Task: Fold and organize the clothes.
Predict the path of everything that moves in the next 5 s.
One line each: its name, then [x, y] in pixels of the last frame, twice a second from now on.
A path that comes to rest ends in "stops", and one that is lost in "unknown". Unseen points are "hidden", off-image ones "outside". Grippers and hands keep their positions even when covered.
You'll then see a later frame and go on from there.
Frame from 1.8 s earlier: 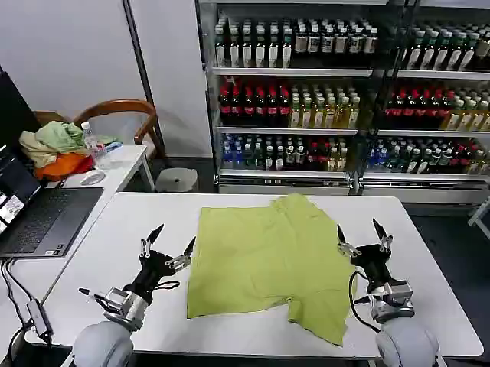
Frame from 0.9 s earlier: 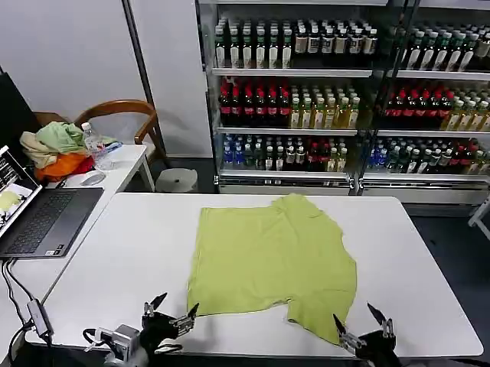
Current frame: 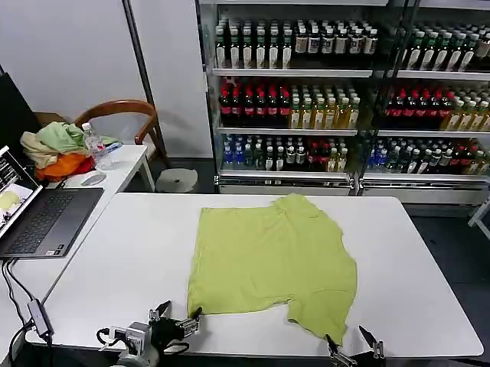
lime green T-shirt: [272, 262] [272, 261] [270, 260] [269, 265] [262, 279] [263, 276] [261, 264] [261, 261] stops
robot's left gripper: [183, 309] [185, 312] [188, 314] [184, 315] [167, 330] [168, 311] [179, 279] [178, 271] [177, 267] [175, 263] [170, 270]
robot's right gripper: [343, 337] [335, 337] [332, 333] [336, 333] [343, 347] [349, 316] [338, 279] [325, 279] [322, 273] [324, 265] [336, 275]

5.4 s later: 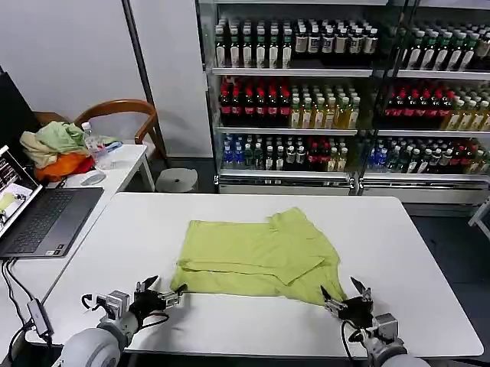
lime green T-shirt: [260, 258] [259, 258] [256, 261] [256, 273] [255, 284] [255, 291] stops
robot's left gripper: [168, 283] [170, 289] [170, 293] [159, 313] [153, 326] [156, 298] [171, 267] [173, 250] [175, 246] [174, 251] [180, 252]
robot's right gripper: [339, 293] [337, 300] [340, 301] [349, 319] [349, 324] [347, 287] [321, 245] [297, 229] [289, 232] stops

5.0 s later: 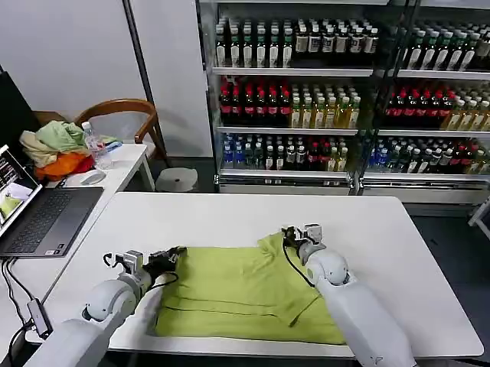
lime green T-shirt: [255, 292] [254, 294] [253, 297] [253, 303] [253, 307] [253, 308] [253, 309] [253, 309] [254, 309] [245, 307] [230, 304]
robot's left gripper: [180, 252] [179, 249] [176, 260] [170, 271] [166, 278] [166, 287] [167, 284] [167, 292] [170, 298] [177, 301] [167, 286]
robot's right gripper: [289, 232] [300, 230] [308, 252] [311, 272] [317, 279] [315, 291] [327, 287] [338, 280] [340, 280] [341, 281] [344, 275]

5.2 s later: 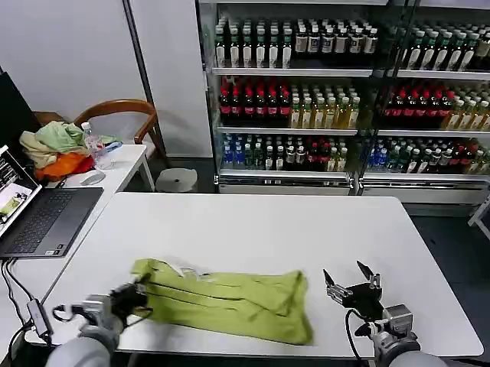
lime green T-shirt: [224, 303] [191, 296] [188, 295] [198, 297] [201, 298] [201, 298] [201, 298] [202, 298] [202, 298] [193, 292] [168, 279]
robot's left gripper: [144, 277] [95, 256] [163, 272] [200, 282] [214, 279] [214, 268] [165, 273] [165, 286] [165, 290] [168, 282] [127, 257]

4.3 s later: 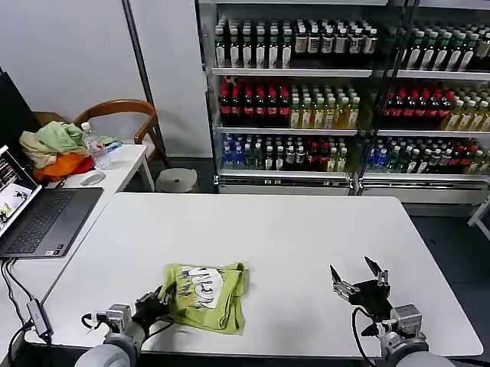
lime green T-shirt: [202, 297] [179, 284] [149, 274] [118, 264] [144, 269] [197, 276] [224, 277] [231, 277] stops
robot's left gripper: [168, 287] [155, 266] [101, 241] [81, 228] [160, 258] [235, 273] [256, 264] [265, 239] [182, 222] [147, 224] [137, 226]
robot's right gripper: [351, 268] [349, 266] [344, 264] [347, 265] [352, 269] [354, 269] [356, 262] [365, 242] [322, 257] [282, 281] [272, 284]

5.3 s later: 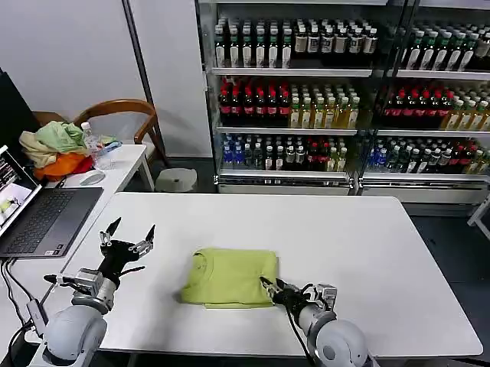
lime green T-shirt: [231, 278] [246, 276] [257, 274] [262, 272] [266, 271] stops
robot's left gripper: [136, 227] [137, 227] [140, 226] [142, 227] [143, 225] [146, 226] [150, 225] [153, 221] [159, 219] [160, 215] [157, 213]
robot's right gripper: [270, 285] [277, 277] [300, 272] [299, 268] [317, 255] [337, 233] [346, 221] [352, 214] [354, 212] [360, 213] [366, 212]

